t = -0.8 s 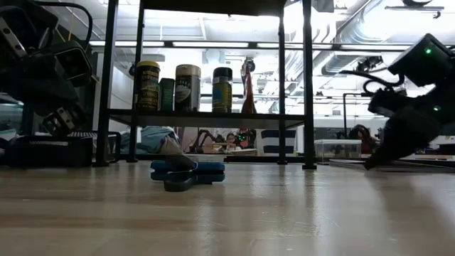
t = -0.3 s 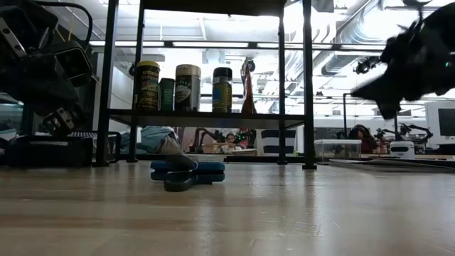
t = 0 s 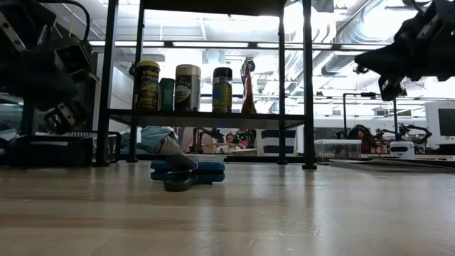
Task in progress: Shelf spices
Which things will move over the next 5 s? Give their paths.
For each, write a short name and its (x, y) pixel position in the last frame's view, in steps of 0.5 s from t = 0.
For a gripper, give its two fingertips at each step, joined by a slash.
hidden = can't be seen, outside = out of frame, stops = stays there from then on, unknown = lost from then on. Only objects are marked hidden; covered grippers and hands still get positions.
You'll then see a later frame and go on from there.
robot's left gripper: (81, 94)/(81, 94) (71, 5)/(70, 5) outside outside (86, 10)/(86, 10) (114, 50)/(114, 50) (102, 45)/(102, 45) stops

